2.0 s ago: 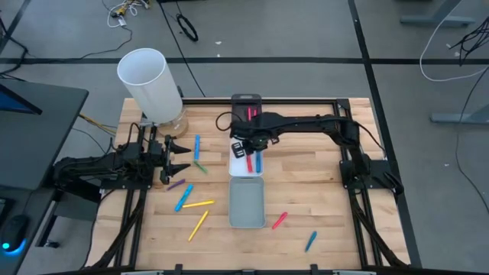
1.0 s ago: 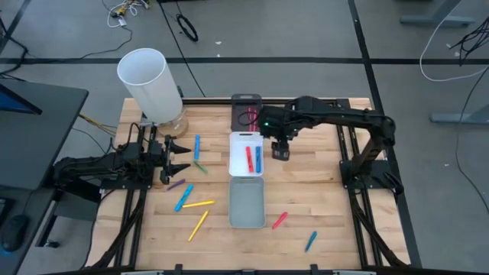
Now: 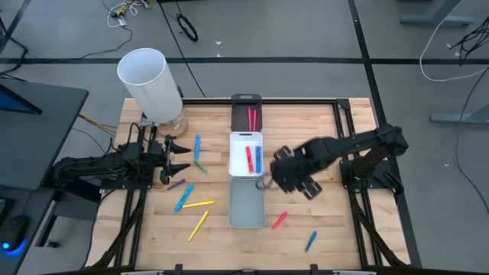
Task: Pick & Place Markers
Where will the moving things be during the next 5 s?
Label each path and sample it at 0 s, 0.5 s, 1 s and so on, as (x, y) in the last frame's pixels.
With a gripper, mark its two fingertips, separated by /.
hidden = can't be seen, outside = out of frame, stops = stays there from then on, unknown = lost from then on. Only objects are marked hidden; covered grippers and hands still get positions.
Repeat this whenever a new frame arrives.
robot's right gripper: (293, 183)/(285, 173) (316, 208)/(305, 201) (328, 233)/(316, 227) (324, 248)/(312, 241) (320, 251)/(308, 244) (319, 246)/(308, 239) (317, 246)/(307, 239) (314, 246)/(306, 240) (308, 243)/(308, 242) (308, 237)/(308, 237) (301, 237)/(301, 237)

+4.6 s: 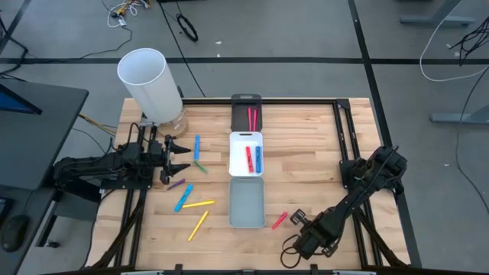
teal marker: hidden hidden hidden hidden (260, 189) (258, 190) (257, 190) (254, 198) (251, 200) hidden hidden
robot's right gripper: (308, 237)/(307, 236) (298, 236)/(297, 235) (276, 216)/(276, 215) (265, 200)/(265, 199) (257, 187)/(258, 187) (261, 184)/(262, 184) (258, 189)/(259, 189) (253, 197)/(254, 197) (252, 201)/(252, 201) (254, 201)/(256, 201) (252, 201)/(262, 192)

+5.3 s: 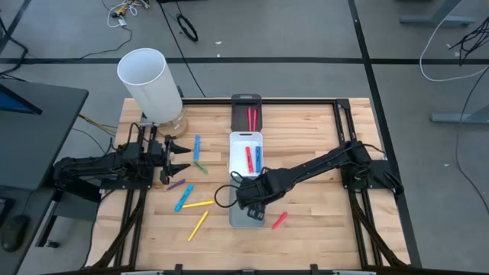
robot's right gripper: (254, 203)/(259, 188) (260, 204)/(255, 189) (271, 212)/(262, 200) (281, 220)/(269, 209) (286, 223)/(274, 212) (285, 226)/(274, 215) (285, 227)/(274, 217) (285, 228)/(277, 220) (282, 226)/(281, 225) stops

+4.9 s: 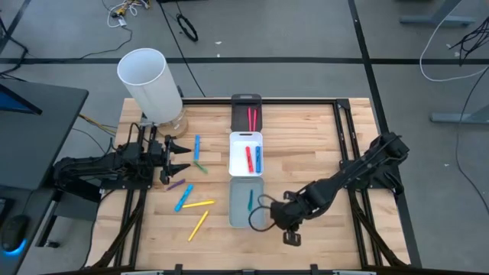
pink marker: hidden hidden (284, 205) hidden hidden hidden hidden (253, 203) stops
robot's right gripper: (282, 228)/(282, 226) (277, 219)/(278, 218) (285, 204)/(286, 203) (267, 199)/(268, 199) (256, 200)/(257, 200) (255, 200)/(256, 200) (255, 201)/(256, 201) (251, 203)/(258, 203) (248, 195)/(262, 192) (235, 191)/(246, 180) (218, 195)/(220, 178)

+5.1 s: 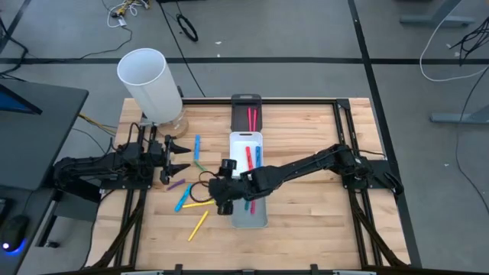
robot's right gripper: (213, 193)/(215, 176) (215, 164)/(219, 147) (243, 146)/(249, 130) (279, 138)/(286, 124) (296, 133)/(303, 121) (298, 140)/(305, 128) (304, 137)/(312, 127) (310, 132)/(318, 122) stops

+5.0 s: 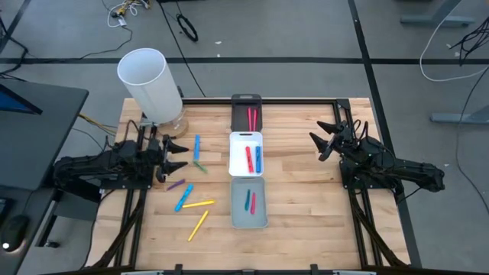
robot's left gripper: (189, 149)/(188, 162) (179, 138)/(184, 146) (180, 153)/(186, 159) (179, 160)/(187, 167) (177, 167)/(186, 176) (177, 173)/(184, 187) (181, 181)/(181, 198) (180, 185)/(180, 201) (186, 188)/(187, 203) (190, 193)/(191, 205) (194, 197)/(194, 208)

